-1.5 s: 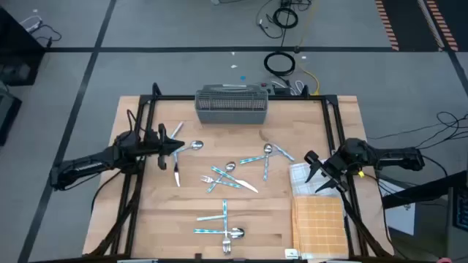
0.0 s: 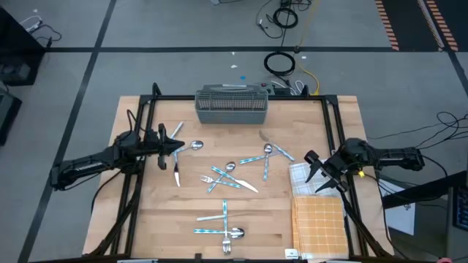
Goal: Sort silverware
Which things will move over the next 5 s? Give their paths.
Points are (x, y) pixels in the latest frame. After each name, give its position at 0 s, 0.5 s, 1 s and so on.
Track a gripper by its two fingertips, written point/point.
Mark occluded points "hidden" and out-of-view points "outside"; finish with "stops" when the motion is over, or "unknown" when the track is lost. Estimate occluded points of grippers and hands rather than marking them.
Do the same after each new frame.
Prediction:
robot's left gripper: (185, 144)/(185, 145) (185, 144)/(185, 145) (185, 144)/(185, 145) (184, 144)/(185, 144) (179, 129)/(179, 129) (164, 111)/(164, 111) (172, 118)/(172, 118) (181, 128)/(182, 128) (185, 159)/(185, 160) (174, 146)/(179, 148) (167, 155)/(173, 155)
robot's right gripper: (315, 192)/(307, 183) (348, 175)/(339, 164) (376, 168)/(366, 157) (359, 136)/(350, 126) (348, 132)/(340, 123) (324, 133)/(318, 126) (310, 137)/(306, 131) (300, 141)/(298, 136) (296, 145)/(295, 140) stops

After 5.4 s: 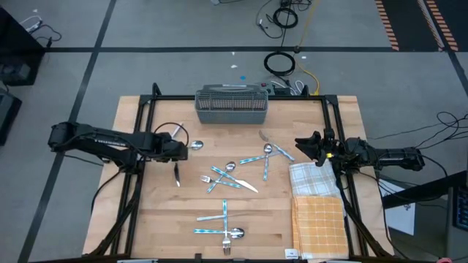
blue-handled knife: (175, 162) (175, 162) (175, 162) (176, 162) (178, 164) (200, 158) (201, 110) (198, 86) (199, 86) (203, 91) (206, 96)
robot's left gripper: (170, 156)/(175, 156) (173, 157)/(179, 157) (173, 158)/(178, 158) (173, 160)/(177, 160) (180, 162)/(180, 162) (201, 154)/(202, 154) (208, 107)/(209, 107) (201, 83)/(201, 83) (201, 87)/(202, 87) (206, 94)/(207, 95) (206, 94)/(211, 97)
robot's right gripper: (295, 145)/(295, 141) (295, 145)/(295, 141) (295, 145)/(295, 141) (295, 145)/(295, 141) (296, 145)/(295, 141) (295, 145)/(295, 141) (295, 145)/(295, 140) (296, 140)/(296, 137) (297, 136)/(297, 134) stops

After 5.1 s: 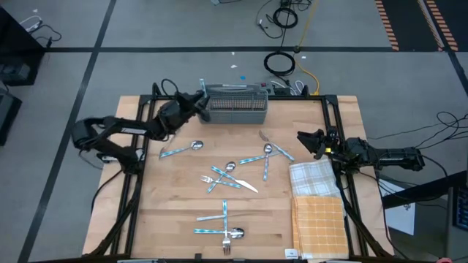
blue-handled fork: (171, 139) (171, 139) (171, 139) (171, 139) (174, 135) (176, 131) (183, 119) (152, 65) (178, 57) (195, 64) (200, 72)
robot's left gripper: (204, 92)/(210, 96) (177, 112)/(183, 114) (172, 131)/(179, 133) (169, 136)/(175, 139) (172, 140)/(173, 141) (172, 137)/(173, 137) (186, 114)/(186, 114) (153, 59)/(152, 60) (182, 49)/(183, 50) (192, 54)/(192, 55) (215, 81)/(214, 81)

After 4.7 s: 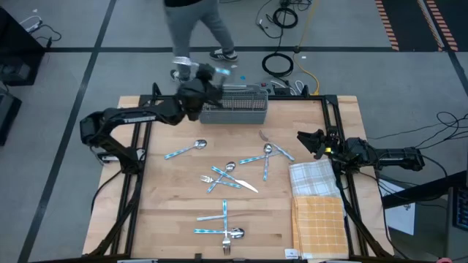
blue-handled fork: (202, 66) (199, 76) (197, 85) (200, 89) (202, 91) (203, 93) (211, 103) (216, 108) stops
robot's left gripper: (208, 65)/(207, 66) (213, 88)/(212, 88) (204, 84)/(203, 85) (207, 89)/(207, 90) (208, 92)/(208, 93) (210, 93)/(208, 94) (212, 94)/(209, 95) (212, 94)/(208, 96) (211, 71)/(210, 75) (185, 75)/(190, 80) (186, 89)/(190, 94)
robot's right gripper: (297, 137)/(297, 133) (297, 137)/(297, 133) (297, 137)/(298, 133) (297, 136)/(298, 132) (297, 136)/(298, 132) (297, 136)/(298, 132) (297, 136)/(298, 132) (297, 136)/(298, 132) (297, 136)/(299, 130) (288, 134)/(294, 126) (278, 140)/(282, 132)

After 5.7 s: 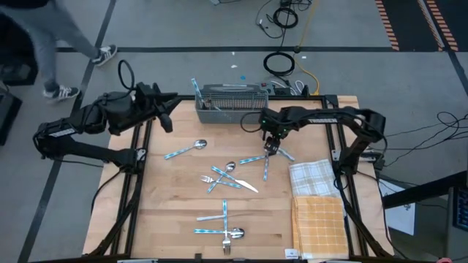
blue-handled fork: (276, 146) (276, 146) (277, 145) (259, 123) (237, 100) (224, 89) (221, 92) (222, 93) (222, 101) (225, 107) (227, 109)
robot's left gripper: (177, 94)/(181, 99) (178, 97)/(182, 102) (174, 95)/(178, 100) (175, 99)/(178, 104) (175, 105)/(177, 109) (177, 108)/(179, 112) stops
robot's right gripper: (270, 142)/(274, 135) (268, 145)/(272, 138) (272, 142)/(272, 142) (256, 127)/(256, 127) (235, 90)/(235, 90) (223, 81)/(223, 81) (219, 87)/(219, 87) (221, 88)/(221, 88) (222, 86)/(223, 85) (224, 81)/(227, 76) (262, 134)/(266, 128)

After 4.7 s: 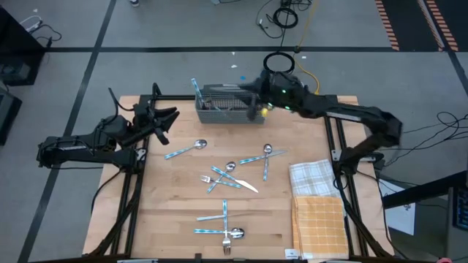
blue-handled knife: (235, 179) (235, 179) (235, 179) (235, 179) (234, 177) (233, 171) (219, 135) (203, 89) (206, 86) (199, 87) (192, 87)
robot's right gripper: (234, 95)/(237, 88) (265, 144)/(271, 140) (240, 178)/(243, 171) (229, 181)/(231, 174) (230, 180)/(232, 175) (231, 175)/(231, 175) (208, 127)/(208, 127) (201, 89)/(201, 89) (204, 85)/(204, 85) (193, 85)/(193, 85) (190, 88)/(190, 88)

